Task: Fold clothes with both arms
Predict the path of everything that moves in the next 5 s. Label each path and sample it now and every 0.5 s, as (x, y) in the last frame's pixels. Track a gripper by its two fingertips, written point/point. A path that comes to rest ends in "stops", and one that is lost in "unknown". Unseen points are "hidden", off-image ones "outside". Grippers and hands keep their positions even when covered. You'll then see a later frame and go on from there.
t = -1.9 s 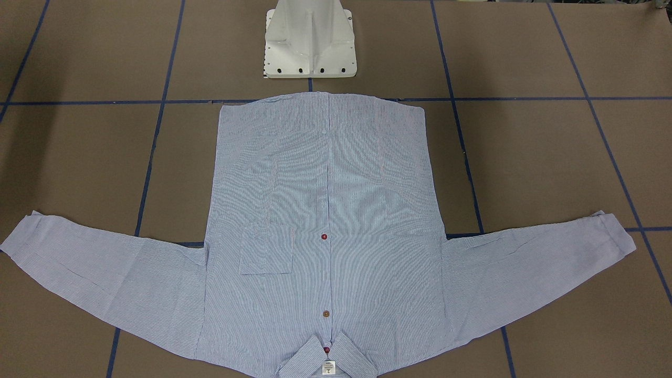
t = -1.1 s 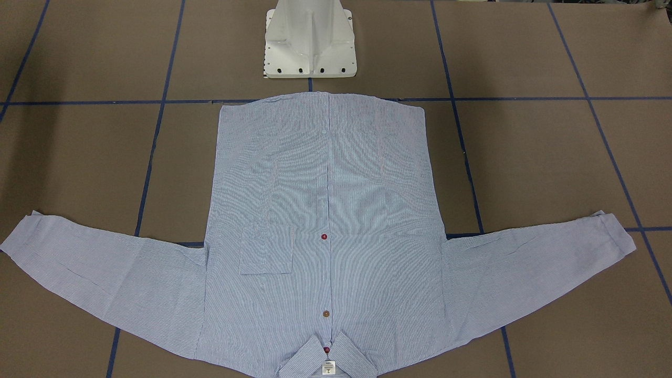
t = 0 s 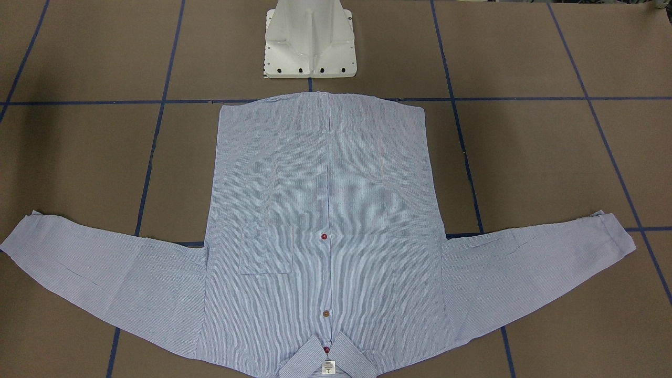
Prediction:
light blue striped shirt: (323, 248) (323, 248) (323, 248) (323, 248) (323, 248) (323, 248) (322, 248) (327, 247) (337, 247) (346, 246) (351, 245)
robot's right gripper: outside (3, 208)/outside (30, 227)/outside (41, 226)/(13, 222) (45, 224)/(19, 220) (41, 225)/(19, 222) (38, 226)/(27, 224) (37, 225)/(36, 224) (79, 247)/(78, 247) (205, 259)/(203, 260) (309, 252)/(308, 253)

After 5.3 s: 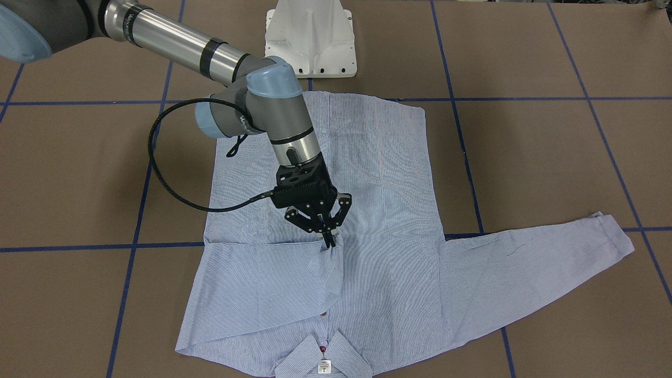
robot's left gripper: outside outside outside outside outside/(663, 196) (666, 228)/(625, 218) (628, 228)/(597, 221) (622, 224)/(594, 219) (612, 224)/(598, 222) (605, 223)/(605, 223) (587, 222)/(587, 222)
robot's right gripper: (336, 244)/(335, 244) (366, 225)/(356, 225) (370, 228)/(326, 222) (265, 266)/(208, 267) (77, 249)/(8, 264) (16, 219)/outside (13, 215)/outside stops

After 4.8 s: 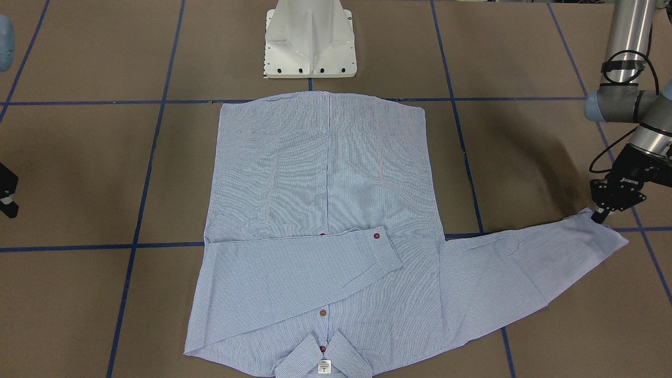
light blue striped shirt: (355, 244) (350, 244) (341, 243) (333, 242) (327, 240) stops
robot's left gripper: (596, 222)/(596, 222) (561, 231)/(560, 231) (478, 249)/(477, 248) (381, 238)/(381, 238) (314, 218)/(313, 218) (288, 205)/(287, 205) (285, 194)/(264, 184) (324, 177)/(290, 155) (388, 153)/(355, 131) (429, 122)/(396, 109) (428, 116)/(397, 108)
robot's right gripper: (13, 215)/outside (13, 215)/outside (13, 215)/outside (12, 215)/outside (12, 215)/outside (12, 215)/outside (26, 210)/outside (134, 167)/(80, 174) (212, 117)/(170, 118) (205, 103)/(170, 105) (199, 101)/(164, 104)

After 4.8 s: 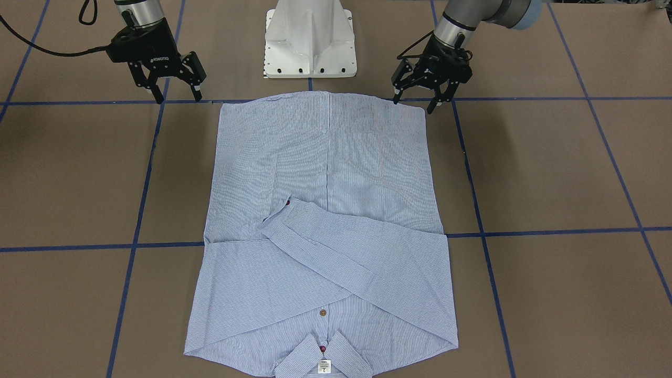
robot's left gripper: (426, 114)/(395, 105) (429, 121)/(401, 115) (425, 119)/(401, 114) (421, 117)/(404, 114) (424, 117)/(406, 115) (426, 117)/(408, 115) (425, 116)/(408, 114) (419, 114)/(417, 114) (421, 104)/(420, 104) (411, 101)/(410, 101) (409, 100)/(408, 100)
robot's right gripper: (199, 102)/(164, 104) (199, 101)/(164, 104) (199, 101)/(164, 104) (198, 101)/(163, 104) (199, 101)/(164, 104) (199, 102)/(163, 104) (198, 102)/(163, 104) (198, 101)/(163, 104) (199, 101)/(165, 103) (206, 100)/(176, 97) (236, 97)/(210, 91)

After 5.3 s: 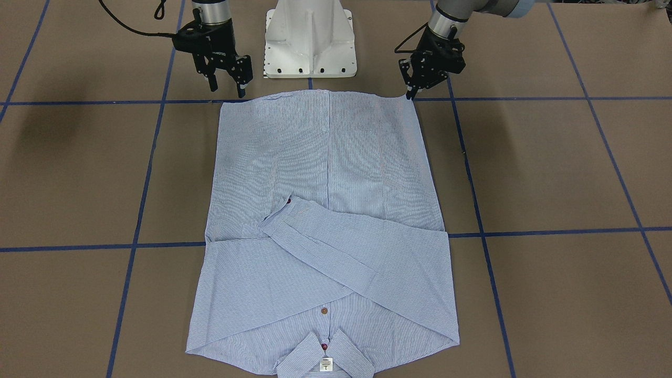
light blue striped shirt: (324, 237) (324, 237) (324, 237) (324, 236) (324, 236) (324, 236) (324, 236) (324, 224) (322, 191) (319, 158) (321, 174)
robot's left gripper: (409, 100)/(408, 99) (407, 98)/(406, 98) (406, 98)/(406, 98) (407, 98)/(406, 98) (407, 98)/(406, 98) (407, 97)/(406, 97) (407, 95)/(406, 95) (405, 92)/(404, 91) (405, 42)/(404, 42) (413, 24)/(413, 24) (423, 86)/(422, 86)
robot's right gripper: (242, 97)/(216, 92) (241, 102)/(218, 97) (237, 105)/(220, 102) (234, 109)/(218, 105) (233, 109)/(218, 106) (234, 109)/(217, 105) (228, 109)/(222, 108) (225, 101)/(225, 101) (204, 40)/(204, 40) (200, 31)/(200, 31) (202, 88)/(202, 88)

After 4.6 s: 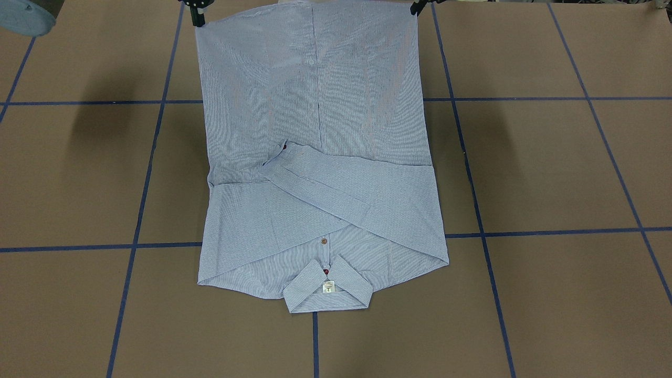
light blue striped shirt: (319, 153) (321, 177) (323, 200) (325, 224) (326, 230) (326, 233) stops
robot's left gripper: (414, 31)/(413, 30) (425, 95)/(424, 95) (433, 165)/(432, 165) (442, 223)/(441, 223) (450, 236)/(449, 236) (460, 254)/(459, 254) (465, 256)/(448, 254) (469, 205)/(430, 193) (441, 169)/(407, 159) (442, 169)/(409, 160) (442, 173)/(409, 166)
robot's right gripper: (201, 36)/(201, 36) (200, 98)/(200, 98) (195, 180)/(195, 180) (224, 251)/(224, 251) (217, 270)/(216, 270) (206, 270)/(205, 270) (222, 267)/(209, 266) (219, 259)/(175, 257) stops

